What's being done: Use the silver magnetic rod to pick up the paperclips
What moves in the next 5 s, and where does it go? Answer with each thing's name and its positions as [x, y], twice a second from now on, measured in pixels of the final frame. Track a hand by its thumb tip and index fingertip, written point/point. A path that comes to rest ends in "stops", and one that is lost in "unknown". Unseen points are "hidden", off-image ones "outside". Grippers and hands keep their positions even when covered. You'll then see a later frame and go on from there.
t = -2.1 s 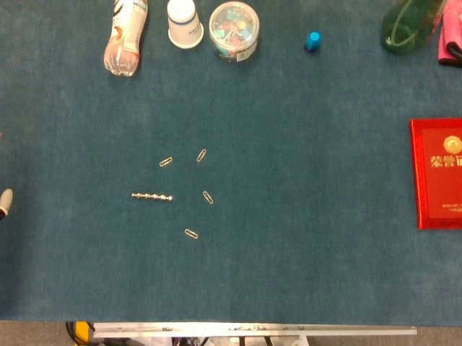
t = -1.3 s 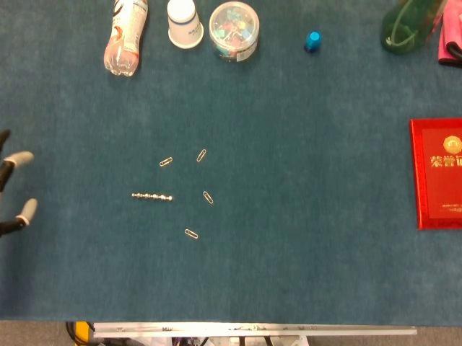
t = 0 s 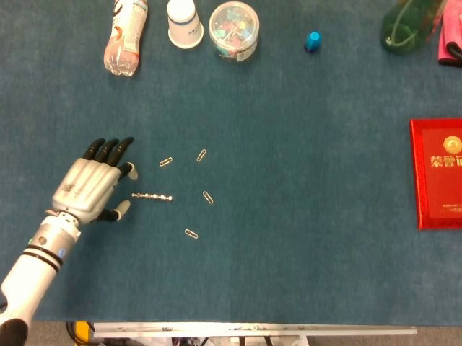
five-fingered robot hand: [128, 203]/[135, 178] [132, 203]/[136, 182] [142, 208]/[144, 189] [144, 203]/[144, 186] [144, 203]/[143, 190] [145, 203]/[143, 191] [145, 203]/[142, 193] stops

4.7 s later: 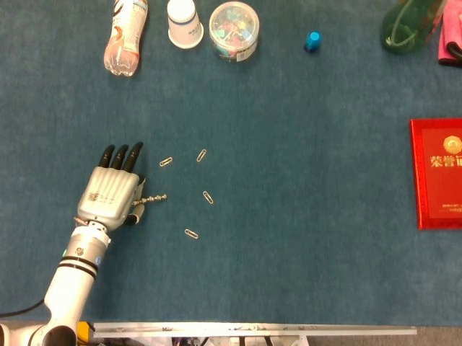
silver magnetic rod: [149, 200] [150, 195] [151, 189] [157, 174] [156, 165] [170, 165] [185, 164] [196, 162] [203, 164] [211, 185] [206, 195]
metal paperclip: [166, 161] [166, 161] [166, 161] [166, 162] [166, 161] [180, 163] [193, 161] [202, 161] [208, 163] [218, 181] [213, 190]
metal paperclip: [201, 155] [201, 155] [201, 155] [201, 155] [201, 155] [201, 155] [201, 155] [204, 156] [208, 158] [216, 181] [211, 192]
five-fingered robot hand: [142, 205]/[137, 199] [147, 200]/[142, 194] [152, 192]/[148, 186] [157, 177]/[153, 171] [157, 168]/[153, 162] [171, 169]/[168, 162] [187, 167]/[184, 161] [197, 166]/[195, 159] [204, 169]/[202, 162] [214, 188]/[211, 181] [209, 199]/[206, 192]

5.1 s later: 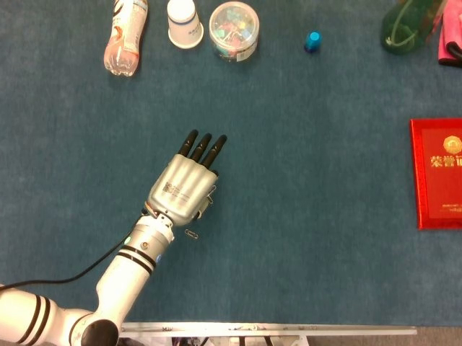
silver magnetic rod: [204, 196] [203, 199] [205, 201] [210, 201] [204, 197] [192, 190] [149, 178] [111, 173] [101, 181] [103, 185] [103, 185]
metal paperclip: [212, 191] [210, 194] [213, 196] [217, 197] [211, 192] [199, 185] [157, 171] [119, 165] [110, 179] [115, 198] [115, 198]
metal paperclip: [209, 193] [208, 196] [210, 198] [215, 198] [209, 194] [197, 187] [155, 174] [117, 168] [109, 182] [115, 198] [115, 198]
metal paperclip: [208, 197] [208, 197] [210, 199] [214, 200] [207, 196] [196, 189] [154, 176] [116, 171] [109, 184] [114, 200] [114, 200]
five-fingered robot hand: [207, 200]/[204, 193] [206, 203]/[203, 196] [208, 205]/[205, 198] [213, 205]/[210, 198] [207, 202]/[204, 195] [196, 195]/[192, 188] [154, 182]/[149, 175] [116, 176]/[110, 169] [103, 183]/[97, 170] [86, 185]/[87, 143] [42, 189]/[40, 160]

